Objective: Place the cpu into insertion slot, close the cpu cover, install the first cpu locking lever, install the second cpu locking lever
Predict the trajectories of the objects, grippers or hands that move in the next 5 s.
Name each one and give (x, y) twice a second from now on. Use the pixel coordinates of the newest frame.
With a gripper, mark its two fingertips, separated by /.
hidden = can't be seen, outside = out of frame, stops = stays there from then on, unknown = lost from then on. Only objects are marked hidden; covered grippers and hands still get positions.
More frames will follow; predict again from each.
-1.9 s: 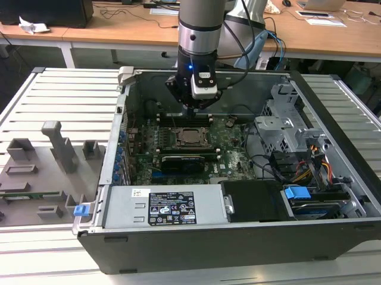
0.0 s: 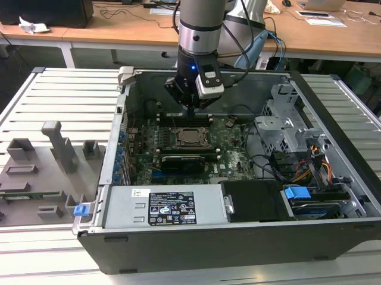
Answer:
gripper: (191, 118)/(191, 118) (191, 118)/(191, 118) (191, 118)/(190, 118) (191, 119)/(190, 118) (190, 119)/(190, 119) (190, 119)/(190, 119) (190, 119)/(190, 119) (189, 119)/(189, 119) (183, 119)/(183, 119) (178, 119)/(178, 119) (171, 119)/(171, 119)

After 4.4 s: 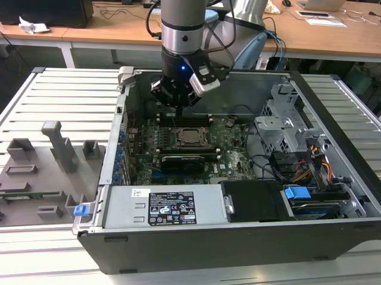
gripper: (179, 119)/(179, 119) (174, 119)/(173, 119) (167, 119)/(167, 119) (166, 117)/(165, 117) (165, 114)/(165, 114) (166, 113)/(166, 113) (170, 114)/(169, 114) (171, 114)/(171, 114) (173, 114)/(172, 114) stops

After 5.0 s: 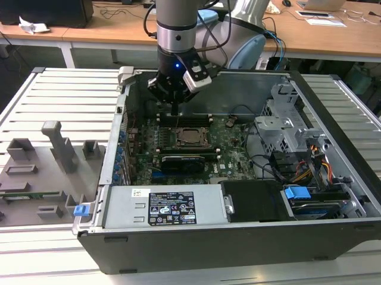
metal CPU locking lever: (177, 121) (181, 121) (185, 121) (187, 121) (187, 121) (187, 121) (188, 122) stops
gripper: (175, 115)/(174, 115) (176, 115)/(176, 115) (176, 116)/(176, 116) (177, 115)/(177, 115) (179, 116)/(179, 116) (183, 118)/(182, 118) (184, 118)/(184, 118) (188, 119)/(188, 119) (190, 120)/(190, 120) (192, 121)/(192, 121) (193, 122)/(193, 122)

